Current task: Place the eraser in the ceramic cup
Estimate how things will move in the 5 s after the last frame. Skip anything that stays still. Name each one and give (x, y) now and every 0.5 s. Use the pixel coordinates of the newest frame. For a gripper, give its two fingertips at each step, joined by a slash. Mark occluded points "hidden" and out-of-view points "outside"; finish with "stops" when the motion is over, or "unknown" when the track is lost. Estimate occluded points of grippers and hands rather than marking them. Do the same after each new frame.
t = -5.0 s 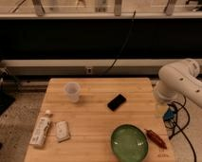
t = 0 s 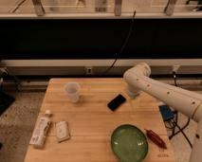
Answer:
robot's right gripper: (134, 110)/(125, 93) (133, 110)/(124, 93) (133, 111)/(124, 94) (133, 111)/(123, 95) (133, 112)/(122, 96) (133, 112)/(122, 97) (133, 112)/(121, 97) (133, 112)/(121, 98) (133, 112)/(120, 98) stops

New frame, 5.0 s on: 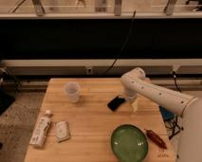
robot's right gripper: (134, 112)/(119, 100) (134, 112)/(119, 100) (134, 112)/(119, 100) (135, 112)/(119, 101) (135, 112)/(119, 101) (136, 112)/(120, 102) (136, 112)/(120, 102) (137, 112)/(120, 102) (137, 112)/(121, 103) stops

